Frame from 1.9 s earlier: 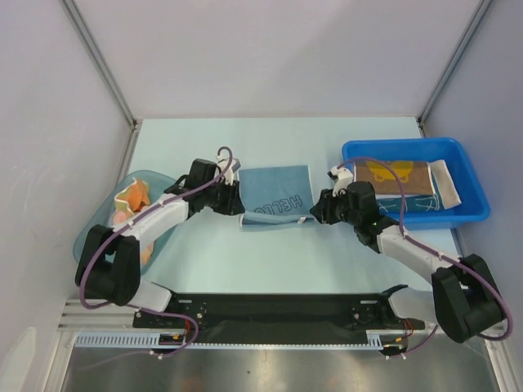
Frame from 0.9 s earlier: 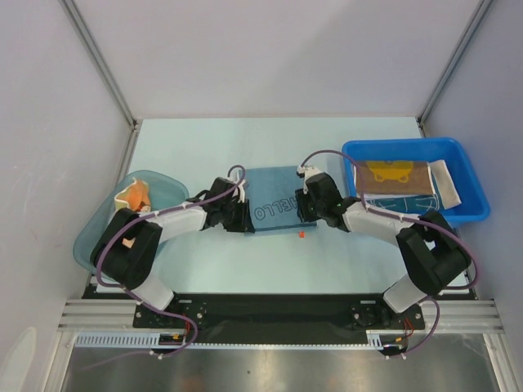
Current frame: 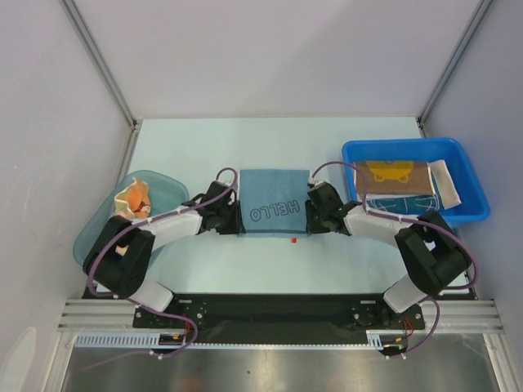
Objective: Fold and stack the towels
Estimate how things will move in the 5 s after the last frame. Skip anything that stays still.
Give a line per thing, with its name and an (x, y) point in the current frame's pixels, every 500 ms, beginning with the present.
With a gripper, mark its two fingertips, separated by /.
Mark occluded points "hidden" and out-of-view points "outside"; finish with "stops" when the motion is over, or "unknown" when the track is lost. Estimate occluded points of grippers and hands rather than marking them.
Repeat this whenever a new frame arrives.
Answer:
blue HELLO towel: (274, 203) (272, 207) (272, 207) (272, 207) (272, 207) (273, 205) (273, 200) (272, 189) (268, 206) (265, 210) (265, 196)
robot's left gripper: (238, 231)/(244, 231) (229, 195)/(238, 193) (234, 181)/(241, 180) (238, 180)/(244, 180) (235, 181)/(242, 180) (241, 181)/(241, 181) (238, 160)/(238, 160) (231, 150)/(231, 150) (235, 184)/(235, 184) (222, 189)/(222, 189) (224, 165)/(230, 163)
robot's right gripper: (307, 229)/(312, 228) (308, 200)/(317, 200) (305, 178)/(311, 178) (306, 179)/(311, 180) (306, 178)/(309, 178) (306, 178)/(306, 178) (312, 154)/(312, 154) (323, 145)/(323, 145) (311, 177)/(311, 177) (295, 184)/(295, 184) (284, 155)/(292, 154)

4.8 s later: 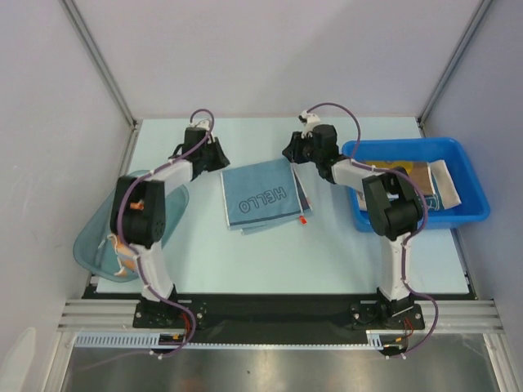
robot's left gripper: (224, 164)/(228, 163) (219, 172)/(226, 170) (216, 190)/(225, 189) (211, 202)/(220, 200) (216, 218)/(225, 216) (217, 222)/(227, 220) (215, 221)/(225, 218) (216, 220)/(224, 217) (223, 220)/(223, 220) (223, 211)/(223, 211) (225, 211)/(225, 211)
robot's right gripper: (283, 153)/(288, 152) (294, 166)/(299, 165) (303, 196)/(307, 196) (306, 217)/(310, 217) (296, 210)/(302, 211) (288, 225)/(293, 227) (288, 226)/(295, 230) (291, 228)/(291, 228) (291, 228)/(291, 228) (291, 213)/(291, 213) (301, 211)/(301, 211)

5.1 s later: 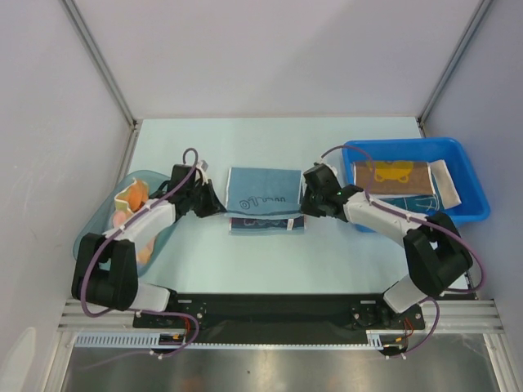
blue HELLO towel: (266, 201) (266, 201) (266, 202) (266, 202) (266, 203) (266, 203) (266, 203) (266, 203) (267, 202) (266, 197) (264, 190)
robot's left gripper: (225, 211)/(225, 211) (232, 230)/(232, 230) (229, 224)/(229, 224) (228, 226)/(228, 226) (223, 195)/(232, 194) (235, 175)/(243, 176) (232, 166)/(239, 170) (232, 169)/(239, 172) (235, 172)/(236, 172) (234, 168)/(234, 168) (229, 154)/(229, 154)
robot's right gripper: (301, 210)/(301, 210) (309, 228)/(310, 228) (306, 226)/(306, 226) (303, 229)/(307, 230) (302, 209)/(311, 210) (295, 181)/(303, 179) (304, 174)/(310, 171) (298, 174)/(304, 171) (299, 174)/(301, 173) (299, 168)/(299, 168) (299, 159)/(299, 159)

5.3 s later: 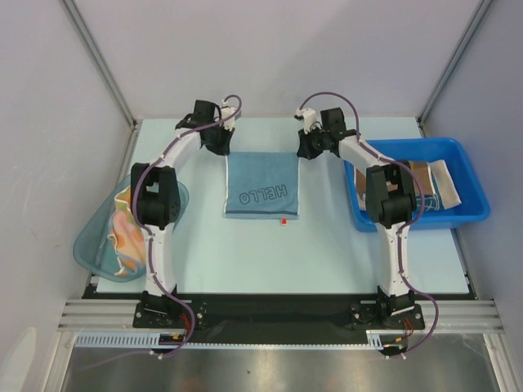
blue HELLO towel: (262, 185) (261, 182) (262, 151) (270, 206) (272, 218) (273, 195) (273, 198) (274, 205) (275, 210) stops
robot's left gripper: (228, 153)/(228, 153) (225, 147)/(225, 147) (214, 138)/(214, 138) (221, 191)/(221, 191) (234, 180)/(234, 180) (238, 166)/(238, 166) (235, 169)/(235, 169) (236, 189)/(236, 189) (239, 209)/(239, 209) (236, 211)/(239, 213) (241, 203)/(246, 205)
robot's right gripper: (299, 154)/(299, 154) (300, 152)/(300, 152) (310, 138)/(310, 138) (314, 187)/(314, 187) (305, 176)/(305, 176) (305, 161)/(305, 161) (309, 164)/(309, 164) (311, 183)/(311, 183) (314, 202)/(314, 202) (313, 210)/(315, 209) (304, 205)/(309, 204)

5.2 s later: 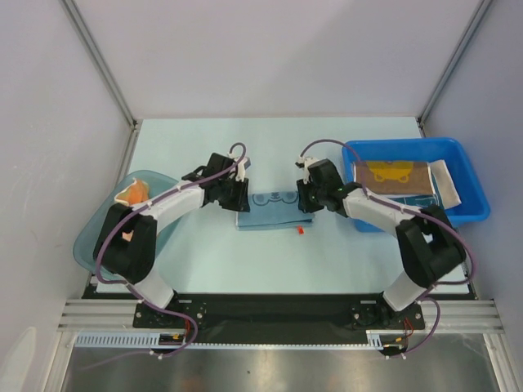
blue HELLO towel: (275, 211) (275, 212) (274, 213) (272, 213) (271, 213) (269, 213) (267, 214) (276, 208) (334, 182) (366, 166) (382, 169)
robot's left gripper: (244, 209)/(249, 210) (236, 221)/(241, 221) (240, 226)/(245, 225) (233, 208)/(240, 207) (240, 205)/(247, 204) (239, 205)/(246, 204) (238, 205)/(245, 204) (219, 182)/(229, 180) (214, 187)/(225, 187) (217, 189)/(227, 189) (215, 177)/(226, 177)
robot's right gripper: (299, 207)/(302, 206) (301, 220)/(304, 219) (309, 224)/(313, 224) (309, 212)/(315, 212) (301, 210)/(314, 212) (297, 214)/(308, 216) (299, 217)/(299, 217) (304, 201)/(304, 201) (349, 170)/(349, 170) (402, 161)/(402, 161) (415, 167)/(415, 167)

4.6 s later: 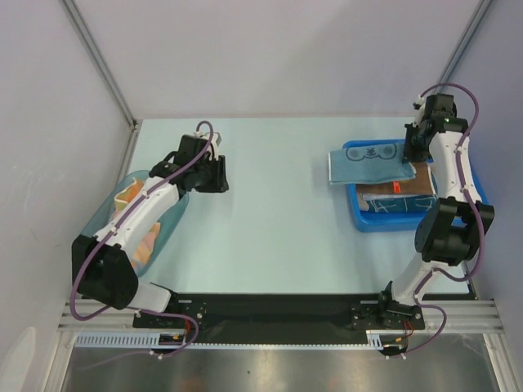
blue HELLO towel: (370, 163) (386, 171) (393, 172) stops
orange polka-dot towel: (133, 227) (133, 227) (133, 227) (133, 227) (134, 227) (137, 182) (201, 194) (240, 229) (240, 231) stops
robot's left gripper: (217, 187)/(227, 187) (215, 175)/(226, 176) (212, 175)/(224, 175) (136, 176)/(154, 167) (138, 225)/(147, 218) (128, 149)/(128, 149) (245, 149)/(245, 149) (258, 236)/(268, 238) (196, 197)/(210, 196) (173, 194)/(190, 192) (170, 191)/(187, 190)
robot's right gripper: (406, 161)/(406, 161) (417, 167)/(417, 167) (421, 162)/(433, 164) (370, 138)/(399, 142) (313, 153)/(340, 150) (319, 149)/(349, 144) (313, 155)/(342, 151) (303, 169)/(322, 166) (232, 184)/(240, 177) (222, 180)/(229, 174) (219, 183)/(219, 183)

